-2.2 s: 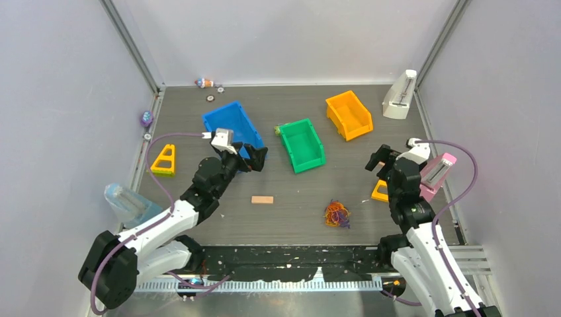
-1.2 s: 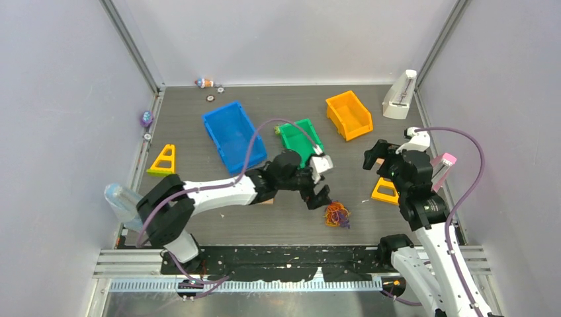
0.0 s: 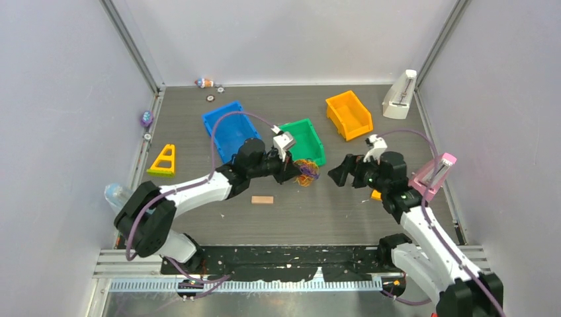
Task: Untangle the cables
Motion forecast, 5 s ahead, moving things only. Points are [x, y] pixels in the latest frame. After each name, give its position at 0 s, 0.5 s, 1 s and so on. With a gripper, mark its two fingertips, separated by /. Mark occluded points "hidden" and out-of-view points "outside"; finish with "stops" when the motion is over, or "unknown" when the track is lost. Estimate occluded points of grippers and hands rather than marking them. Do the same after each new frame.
green bin: [302, 145] [299, 143] [289, 130] [285, 123] stops
purple cable: [308, 173] [269, 155] [263, 150] [282, 157] [299, 163] [299, 159] [303, 155] [304, 158] [296, 165] [288, 184] [283, 190]
purple cable: [308, 173] [269, 155] [263, 150] [282, 157] [299, 163] [300, 159] [314, 155] [318, 155] [305, 157] [294, 170] [288, 177]
yellow cable: [305, 173] [268, 157] [260, 153] [280, 158] [297, 163] [302, 161] [322, 159] [332, 157] [317, 157] [301, 167] [299, 172]
orange cable: [305, 172] [267, 155] [260, 152] [280, 157] [297, 162] [300, 160] [312, 157] [317, 160] [305, 169] [295, 187] [294, 190]
robot's left gripper: [302, 170]/[302, 171] [259, 153]/[259, 153] [255, 152]/[256, 153] [279, 158]/[280, 159] [293, 164]/[294, 165] [293, 161]/[294, 162] [265, 151]/[266, 151] [252, 151]/[253, 151] [272, 155]/[291, 166] [284, 154]/[301, 171] [299, 165]/[300, 166]
robot's right gripper: [329, 173]/[349, 171] [301, 176]/[322, 173] [279, 149]/[298, 147] [298, 160]/[316, 154] [297, 177]/[309, 166] [303, 168]/[304, 167] [333, 158]/[334, 158] [351, 159]/[352, 159] [321, 159]/[322, 159] [305, 167]/[306, 166] [300, 171]/[308, 162]

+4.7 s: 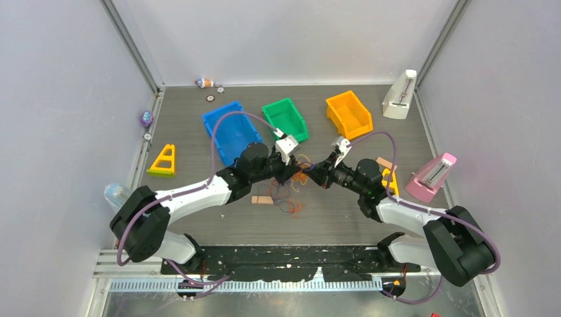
purple cable: [284, 190] [282, 190] [280, 185] [280, 182] [270, 178] [270, 178] [280, 180] [266, 172] [263, 173] [270, 177] [277, 179]
purple cable: [289, 177] [286, 178] [281, 174] [281, 172] [271, 172] [273, 174] [282, 176] [268, 170] [265, 175] [272, 178] [278, 179]
yellow cable: [300, 173] [298, 172] [294, 163] [294, 156] [291, 155] [290, 169] [292, 183] [289, 157] [284, 168] [292, 176] [295, 180]
orange cable: [294, 191] [294, 190] [291, 183] [293, 177] [283, 172] [283, 173] [291, 180] [299, 162] [309, 164] [294, 174] [297, 180]
robot's left gripper: [298, 165]/[300, 167] [294, 164]/[295, 164] [293, 159]/[293, 160] [294, 161]/[294, 161] [255, 148]/[256, 148] [282, 159]/[283, 160] [294, 165]/[294, 165] [260, 146]/[261, 146] [252, 149]/[253, 149] [281, 161]/[281, 161] [287, 162]/[288, 162]
robot's right gripper: [303, 170]/[304, 168] [303, 166]/[319, 153] [297, 178]/[310, 163] [304, 165]/[304, 165] [347, 154]/[348, 154] [310, 166]/[328, 155] [299, 176]/[302, 170] [343, 151]/[343, 151] [360, 155]/[363, 156] [304, 173]/[321, 160] [289, 177]/[297, 167]

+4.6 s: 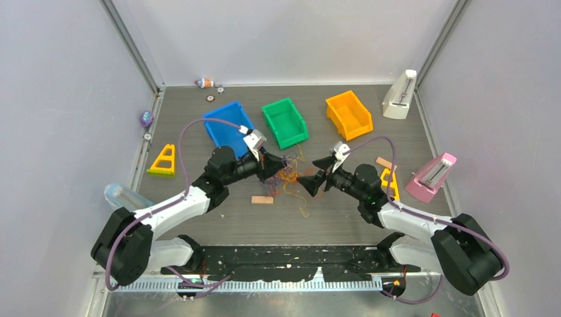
purple cable: [275, 178] [278, 180] [281, 181] [287, 182] [283, 184] [283, 183] [283, 181] [280, 170] [284, 172] [288, 172] [289, 174]
purple cable: [276, 178] [279, 180] [282, 181] [287, 182] [283, 184] [283, 183] [284, 181] [285, 171] [291, 173] stops
yellow cable: [294, 180] [296, 180] [297, 180] [297, 175] [295, 178] [297, 176] [297, 172] [304, 159] [314, 156] [317, 158] [304, 165]
orange cable: [296, 178] [298, 181] [300, 182] [304, 179] [309, 188] [312, 186] [311, 182] [325, 167] [338, 163] [339, 167] [321, 177]
robot's left gripper: [286, 162]/[286, 162] [285, 159]/[286, 160] [278, 154]/[288, 164] [286, 155]/[298, 168] [298, 164]/[298, 164] [298, 164]/[298, 165] [299, 165]/[299, 165] [265, 149]/[266, 149] [257, 149]/[257, 149] [257, 150]/[273, 154] [252, 158]/[268, 162]
robot's right gripper: [298, 177]/[312, 162] [292, 173]/[293, 172] [299, 169]/[300, 169] [300, 156]/[301, 156] [297, 160]/[297, 159] [307, 158]/[326, 146] [304, 184]/[311, 178] [355, 159]/[356, 159] [380, 164]/[381, 165] [363, 158]/[390, 163] [316, 177]/[337, 169]

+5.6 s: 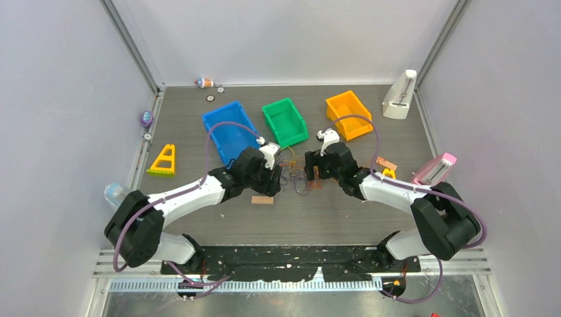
purple cable: [292, 176] [295, 178] [296, 178] [290, 171] [283, 165] [261, 151] [234, 145] [239, 138] [224, 122] [228, 130] [242, 153]
purple cable: [295, 177] [297, 178] [298, 178] [296, 173] [291, 169] [289, 167] [284, 173] [281, 170] [293, 164] [300, 164] [301, 164]
yellow cable: [300, 165] [304, 166] [309, 167] [308, 164] [307, 164] [309, 168] [314, 171] [313, 170] [322, 168] stops
orange cable: [317, 178] [319, 178] [322, 178] [326, 175] [327, 173] [326, 173] [326, 176] [325, 173] [330, 167] stops
robot's left gripper: [268, 182]/[280, 188] [281, 188]/[293, 197] [286, 189]/[286, 190] [276, 173]/[277, 173] [279, 161]/[279, 162] [229, 124]/[230, 124] [199, 121]/[200, 121] [206, 106]/[207, 106] [152, 92]/[153, 91] [139, 100]/[140, 99] [197, 123]/[198, 123]
robot's right gripper: [306, 168]/[326, 162] [308, 166]/[328, 162] [315, 163]/[336, 162] [321, 164]/[341, 163] [292, 176]/[304, 162] [313, 160]/[316, 159] [313, 162]/[332, 161] [278, 174]/[290, 163] [330, 164]/[332, 164] [351, 159]/[352, 159] [330, 157]/[330, 157]

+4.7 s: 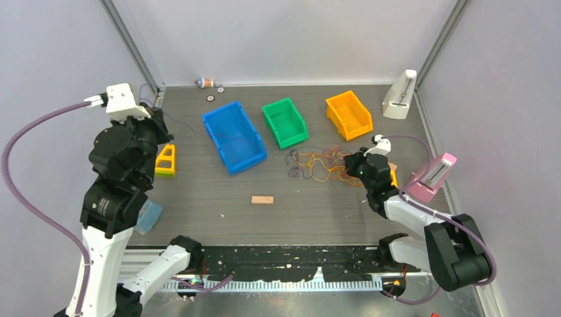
purple cable: [228, 138] [257, 168] [267, 178] [269, 181] [269, 182] [269, 182] [268, 182] [267, 183] [266, 183] [265, 185] [258, 183]
orange cable: [334, 163] [326, 165] [327, 166] [328, 168] [330, 170] [330, 170] [328, 169] [326, 167] stops
robot's left gripper: [162, 107]/[163, 107] [209, 142]/[210, 142] [231, 164]/[245, 168] [266, 162]/[279, 175] [285, 166]/[291, 181] [295, 165]/[297, 173] [301, 172]/[301, 172] [295, 158]/[295, 158] [289, 163]/[289, 163] [295, 172]/[295, 172] [284, 156]/[284, 156]
robot's right gripper: [345, 157]/[346, 157] [324, 157]/[324, 157] [323, 157]/[324, 157] [323, 161]/[324, 161] [321, 163]/[322, 163] [319, 162]/[320, 162] [317, 163]/[321, 163] [315, 161]/[330, 160] [310, 168]/[324, 157] [298, 173]/[303, 166] [304, 159]/[305, 158]

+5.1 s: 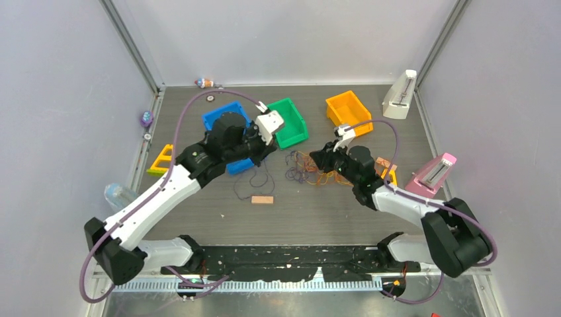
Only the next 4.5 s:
purple cable: [255, 181] [251, 172] [242, 156] [225, 125] [217, 100] [217, 78] [226, 59] [235, 125] [237, 143] [237, 148]
robot's left gripper: [276, 147]/[277, 147] [249, 122]/[250, 123] [236, 100]/[237, 101] [190, 21]/[191, 21] [198, 14]/[199, 15] [197, 3]/[198, 3] outside [221, 75]/[222, 75] [230, 113]/[231, 113] [229, 127]/[245, 128]
robot's right gripper: [311, 153]/[314, 152] [316, 161]/[332, 161] stops

